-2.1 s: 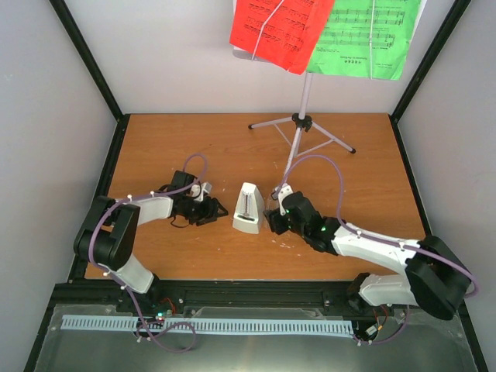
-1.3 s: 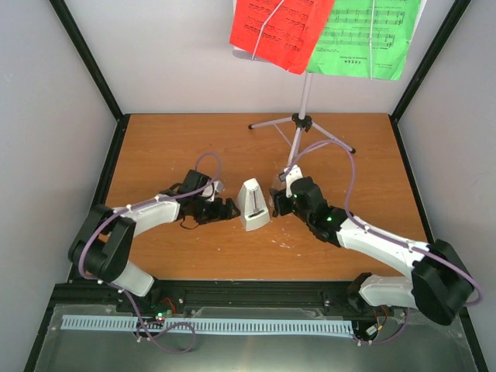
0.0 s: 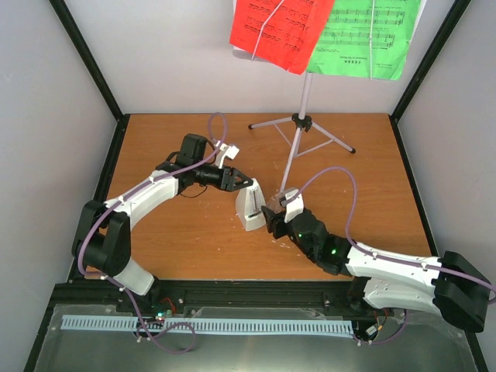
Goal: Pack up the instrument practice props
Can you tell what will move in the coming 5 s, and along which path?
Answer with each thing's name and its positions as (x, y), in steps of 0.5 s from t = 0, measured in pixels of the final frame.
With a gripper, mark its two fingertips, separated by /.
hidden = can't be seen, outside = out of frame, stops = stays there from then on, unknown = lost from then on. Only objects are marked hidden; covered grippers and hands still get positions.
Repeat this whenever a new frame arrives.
clear plastic metronome cover: (277, 202) (266, 202) (263, 202) (261, 201) (259, 199) (257, 198) (255, 199) (255, 199) (255, 198) (258, 199) (252, 196)
robot's left gripper: (245, 180)/(251, 183) (246, 181)/(252, 183) (247, 181)/(252, 183) (247, 181)/(252, 183) (247, 181)/(252, 183) (248, 181)/(252, 183) (246, 180)/(253, 183) (229, 168)/(246, 177) (245, 176)/(259, 193) (254, 183)/(263, 193) (239, 175)/(251, 183)
robot's right gripper: (263, 207)/(280, 200) (253, 209)/(270, 201) (249, 209)/(266, 201) (248, 207)/(265, 200) (246, 206)/(263, 199) (244, 205)/(263, 197) (242, 212)/(268, 200) (263, 209)/(289, 193) (285, 202)/(311, 190) (288, 204)/(314, 194) (291, 204)/(318, 195)

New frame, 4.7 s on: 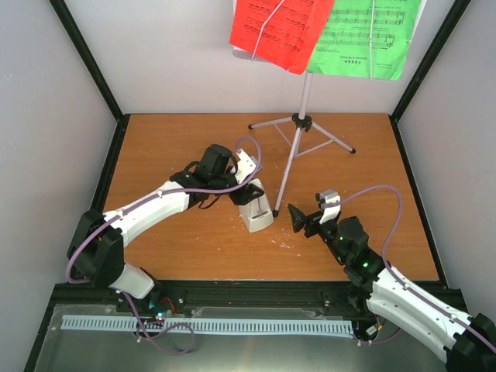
white metronome: (256, 207) (242, 201) (247, 205) (253, 210) (253, 210) (253, 209) (253, 205) (253, 202) (251, 201) (252, 207) (252, 210)
clear plastic metronome cover: (258, 199) (247, 193) (254, 197) (261, 202) (261, 201) (261, 199) (261, 193) (260, 190) (259, 189) (261, 196) (261, 201)
robot's left gripper: (254, 182)/(262, 193) (228, 175)/(251, 186) (242, 204)/(261, 211) (238, 189)/(255, 207) (251, 185)/(260, 203) (253, 184)/(259, 194) (247, 176)/(252, 183) (247, 175)/(253, 182) (247, 174)/(252, 182) (248, 179)/(253, 188) (245, 180)/(254, 199)
robot's right gripper: (290, 204)/(316, 195) (293, 203)/(320, 195) (294, 204)/(321, 196) (290, 207)/(316, 197) (286, 211)/(310, 199) (282, 218)/(305, 205) (265, 232)/(286, 215) (252, 228)/(273, 211) (257, 225)/(269, 214) (254, 223)/(274, 205) (271, 205)/(289, 197)

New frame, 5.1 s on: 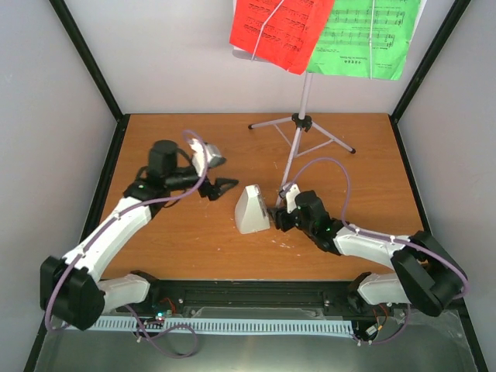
white metronome: (252, 211) (235, 212) (228, 208) (196, 187) stops
clear plastic metronome cover: (261, 202) (244, 206) (236, 201) (202, 180) (198, 179) (197, 178) hidden (197, 178) hidden hidden (197, 178)
white tripod music stand: (309, 84) (309, 84) (309, 84) (309, 84) (309, 84) (309, 84) (309, 84) (305, 87) (286, 102) (278, 110) (277, 111)
red music sheet: (279, 30) (279, 30) (279, 30) (279, 30) (279, 30) (279, 30) (279, 30) (273, 33) (249, 44) (237, 50) (236, 51)
green music sheet: (363, 39) (363, 39) (363, 39) (363, 39) (363, 39) (363, 39) (363, 39) (358, 41) (338, 55) (328, 62) (326, 63)
robot's left gripper: (226, 161)/(238, 182) (184, 140)/(207, 154) (178, 138)/(203, 151) (169, 137)/(198, 149) (195, 133)/(219, 144) (272, 142)/(289, 150) (291, 142)/(302, 146) (296, 146)/(299, 147) (277, 170)/(279, 171) (255, 175)/(272, 185) (194, 153)/(218, 158)
robot's right gripper: (267, 210)/(283, 202) (239, 227)/(250, 215) (237, 225)/(247, 214) (194, 199)/(208, 187) (232, 194)/(254, 175) (315, 162)/(343, 163) (332, 174)/(356, 181) (331, 175)/(355, 181) (329, 177)/(351, 181) (331, 178)/(354, 181) (364, 142)/(390, 145)

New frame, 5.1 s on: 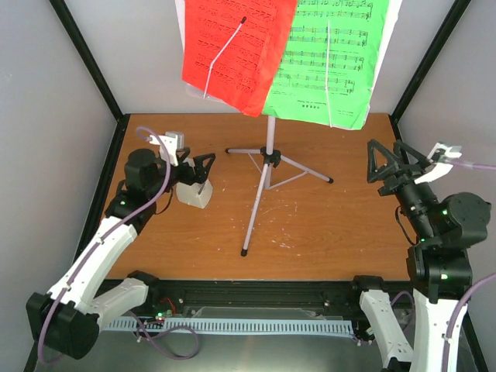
green music sheet: (326, 63) (326, 63) (326, 63) (326, 63) (327, 63) (327, 63) (328, 62) (329, 61) (375, 59) (439, 86) (419, 136)
robot's left gripper: (190, 149)/(214, 155) (168, 128)/(198, 136) (162, 127)/(193, 134) (162, 107)/(192, 120) (246, 90)/(259, 110) (305, 73)/(315, 95) (325, 76)/(332, 90) (333, 80)/(334, 82) (333, 80)/(334, 81) (332, 74)/(337, 91) (326, 104)/(327, 131)
robot's right gripper: (371, 139)/(395, 141) (362, 123)/(373, 119) (360, 119)/(369, 118) (356, 110)/(361, 109) (357, 89)/(362, 88) (349, 70)/(353, 68) (345, 65)/(346, 65) (346, 64)/(347, 64) (387, 66)/(388, 66) (456, 123)/(457, 123) (411, 174)/(411, 174)

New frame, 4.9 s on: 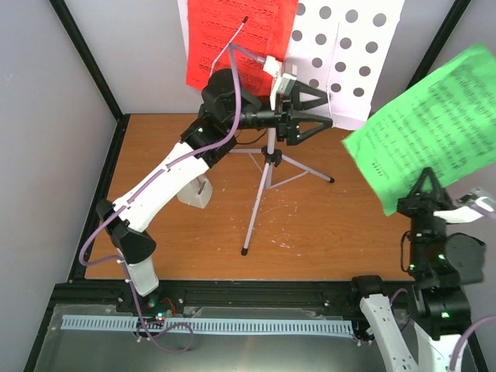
white tripod music stand: (278, 109) (278, 109) (278, 109) (278, 109) (278, 109) (278, 109) (269, 103) (271, 92) stops
green music sheet: (432, 128) (336, 189) (314, 220) (307, 219) stops
robot's left gripper: (330, 100)/(332, 124) (296, 163)/(295, 192) (267, 183)/(274, 206) (259, 176)/(270, 198) (254, 186)/(268, 196) (259, 188)/(267, 191) (261, 182)/(264, 183) (270, 168)/(272, 169) (252, 162)/(270, 165) (188, 143)/(208, 146) (189, 120)/(207, 132)
robot's right gripper: (428, 167)/(428, 168) (342, 212)/(343, 213) (326, 234)/(326, 235) (319, 231)/(319, 232) (323, 205)/(338, 222) (338, 203)/(354, 221) (338, 203)/(355, 221) (336, 202)/(352, 220) (317, 192)/(330, 200) (267, 172)/(280, 162) (274, 87)/(296, 77)

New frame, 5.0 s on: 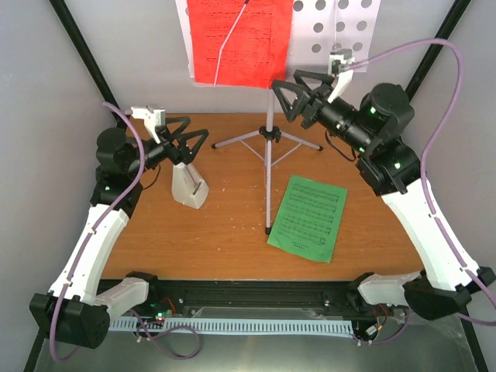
robot's left gripper: (189, 119)/(207, 132) (191, 123)/(208, 136) (190, 117)/(206, 133) (191, 117)/(206, 134) (191, 117)/(206, 134) (191, 117)/(206, 134) (190, 104)/(206, 119) (192, 52)/(204, 62) (219, 40)/(227, 44) (228, 40)/(232, 43) (231, 43)/(232, 43)
robot's right gripper: (274, 83)/(295, 74) (267, 67)/(288, 64) (260, 68)/(279, 66) (271, 64)/(293, 64) (263, 62)/(278, 62) (260, 61)/(269, 61) (265, 63)/(265, 63) (267, 63)/(267, 63) stops

